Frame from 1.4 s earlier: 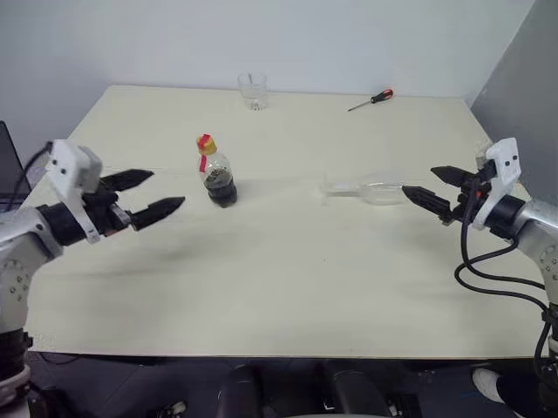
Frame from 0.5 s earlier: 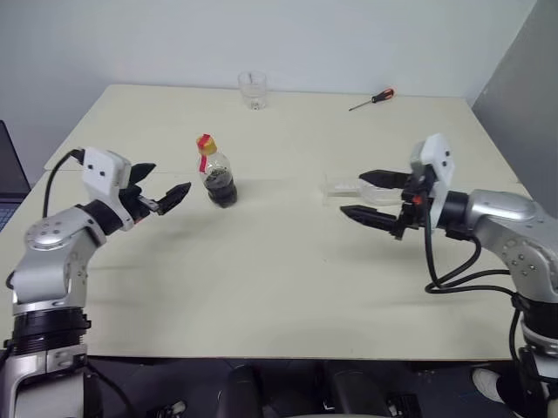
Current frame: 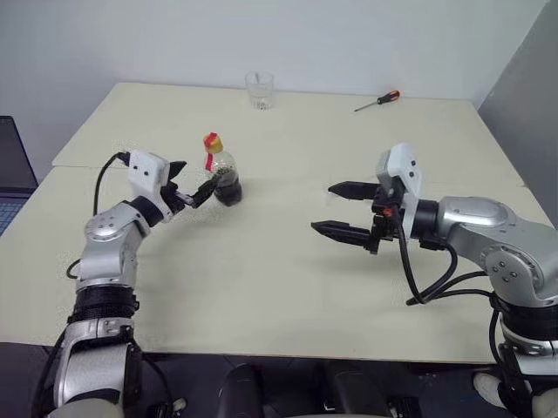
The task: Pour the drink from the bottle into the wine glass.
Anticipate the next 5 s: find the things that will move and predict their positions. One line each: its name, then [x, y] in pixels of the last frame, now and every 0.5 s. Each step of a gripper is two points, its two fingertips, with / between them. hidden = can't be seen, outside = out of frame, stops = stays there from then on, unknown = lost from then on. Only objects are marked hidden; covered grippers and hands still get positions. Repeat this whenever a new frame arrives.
plastic bottle of dark drink: [223, 173] [225, 172] [226, 171] [229, 171] [230, 171] [258, 186] [281, 194] [300, 196] [308, 197] stops
yellow bottle cap with red tape: [213, 142] [215, 141] [218, 140] [221, 141] [222, 141] [253, 156] [280, 163] [302, 165] [312, 165] stops
left gripper: [187, 162]/[220, 176] [198, 162]/[232, 175] [210, 163]/[245, 174] [221, 162]/[254, 171] [223, 160]/[249, 167] [255, 175]/[275, 184] [281, 183]/[299, 193] [303, 187]/[319, 198] [312, 188]/[327, 199] stops
right gripper: [310, 225]/[328, 189] [308, 228]/[325, 192] [305, 232]/[323, 195] [303, 234]/[321, 198] [304, 231]/[323, 195] [304, 183]/[333, 155] [298, 168]/[333, 151] [288, 161]/[325, 151] [288, 160]/[324, 154] [295, 163]/[321, 158] [304, 167]/[327, 160]

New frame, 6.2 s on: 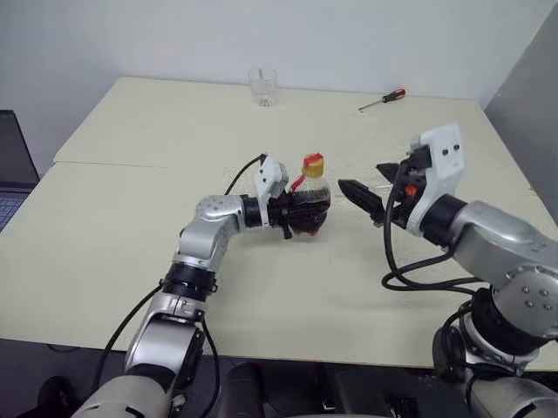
plastic bottle of dark drink: [310, 199] [317, 201] [322, 204] [326, 205] [327, 204] [327, 206] [327, 209] [328, 211] [329, 210] [336, 206] [339, 201]
yellow bottle cap with red tape: [313, 164] [324, 168] [330, 171] [336, 174] [338, 172] [338, 175] [336, 178] [335, 181] [335, 180] [343, 175] [347, 171]
left gripper: [323, 193]/[330, 206] [332, 198]/[338, 210] [338, 201]/[343, 214] [343, 203]/[347, 217] [344, 202]/[348, 216] [343, 204]/[347, 217] [343, 207]/[347, 220] [342, 209]/[347, 222] [344, 208]/[348, 222] [351, 203]/[356, 216] [352, 198]/[357, 210]
right gripper: [338, 181]/[377, 166] [333, 179]/[373, 168] [327, 177]/[369, 170] [322, 174]/[365, 170] [321, 172]/[363, 169] [325, 172]/[342, 167] [325, 181]/[337, 169] [325, 188]/[331, 170] [329, 186]/[334, 163] [344, 165]/[362, 132] [348, 158]/[394, 152]

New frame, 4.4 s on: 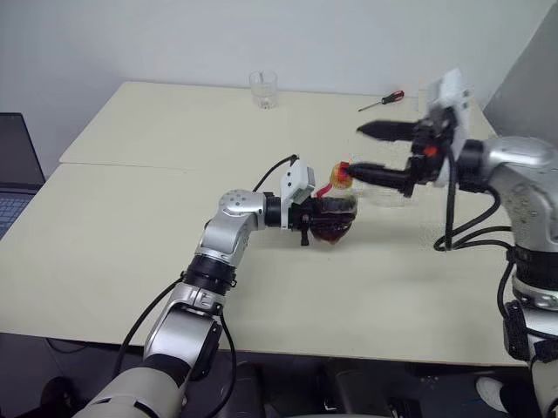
yellow bottle cap with red tape: [342, 175] [348, 176] [350, 172] [354, 173] [351, 172] [350, 172] [351, 171] [351, 172] [350, 172] [351, 175] [352, 183]
right gripper: [344, 169]/[357, 130] [341, 151]/[385, 140] [351, 162]/[382, 159] [354, 168]/[366, 166] [364, 168]/[372, 165] [351, 160]/[382, 163] [336, 160]/[381, 161] [335, 164]/[376, 164] [340, 167]/[367, 166] [342, 172]/[357, 167] [347, 184]/[354, 167]

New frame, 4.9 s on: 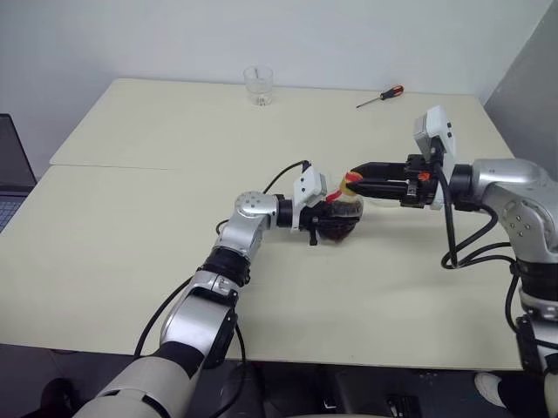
yellow bottle cap with red tape: [351, 183] [352, 181] [354, 180] [352, 179] [353, 173] stops
left gripper: [355, 207]/[360, 219] [357, 207]/[362, 219] [359, 206]/[364, 219] [357, 205]/[363, 218] [354, 197]/[361, 210] [357, 196]/[364, 208] [357, 195]/[364, 207] [355, 196]/[361, 209] stops
right gripper: [346, 185]/[351, 170] [349, 177]/[363, 155] [352, 170]/[375, 139] [361, 132]/[402, 106] [343, 153]/[389, 148] [331, 160]/[375, 159] [334, 156]/[376, 156] [340, 163]/[382, 162] [342, 177]/[381, 171] [335, 172]/[374, 166] [324, 161]/[367, 159]

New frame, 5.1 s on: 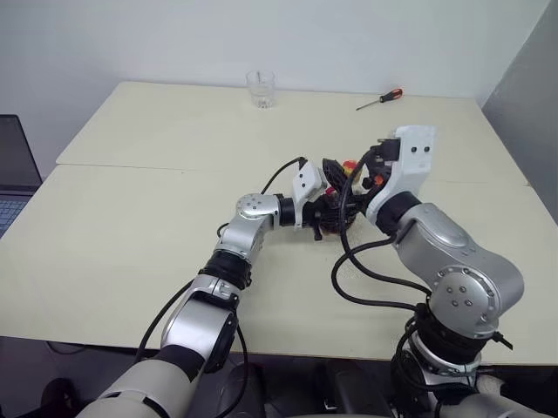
plastic bottle of dark drink: [341, 200] [342, 200] [343, 200] [343, 202] [339, 203] [273, 174] [220, 163] [210, 167] stops
yellow bottle cap with red tape: [350, 171] [351, 171] [354, 172] [367, 196] [396, 255] [424, 323] [424, 311] [422, 309] [422, 309] [422, 308] hidden
left gripper: [352, 197]/[359, 209] [354, 196]/[361, 208] [355, 197]/[362, 210] [353, 199]/[360, 212] [351, 199]/[357, 212] [269, 165]/[289, 173] [208, 155]/[232, 159] [197, 167]/[231, 173] [194, 187]/[228, 193] [218, 208]/[246, 226] [244, 201]/[269, 225]
right gripper: [323, 159]/[366, 156] [329, 152]/[371, 151] [335, 154]/[377, 152] [348, 163]/[390, 159] [371, 167]/[413, 164] [371, 222]/[404, 207] [310, 224]/[338, 196] [301, 222]/[328, 192] [321, 225]/[348, 203] [335, 205]/[358, 204] [341, 182]/[361, 193]

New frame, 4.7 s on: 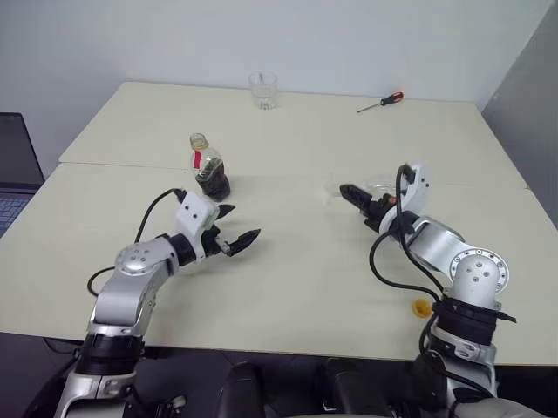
plastic bottle of dark drink: [209, 168] [207, 168] [205, 168] [204, 168] [202, 169] [202, 169] [202, 170] [203, 175] [205, 183] [205, 185] [206, 187]
yellow bottle cap with red tape: [422, 308] hidden hidden hidden hidden [418, 307] [418, 307] [415, 308] [411, 310] stops
clear wine glass: [374, 188] [373, 188] [371, 188] [367, 177] [341, 144] [298, 157] [300, 171] [303, 182] [301, 191] [299, 193] [299, 195]
left gripper: [235, 206]/[261, 229] [249, 198]/[274, 223] [262, 190]/[288, 217] [259, 190]/[285, 216] [247, 199]/[274, 224] [226, 206]/[253, 226] [228, 188]/[256, 209] [228, 181]/[255, 203] [219, 186]/[247, 206] [194, 198]/[223, 213] [172, 199]/[205, 210]
right gripper: [340, 186]/[362, 195] [341, 180]/[360, 191] [342, 173]/[357, 187] [341, 178]/[353, 177] [324, 163]/[332, 162] [291, 176]/[302, 175] [294, 189]/[304, 188] [290, 200]/[306, 196] [294, 212]/[318, 198] [323, 203]/[343, 177] [319, 177]/[337, 144]

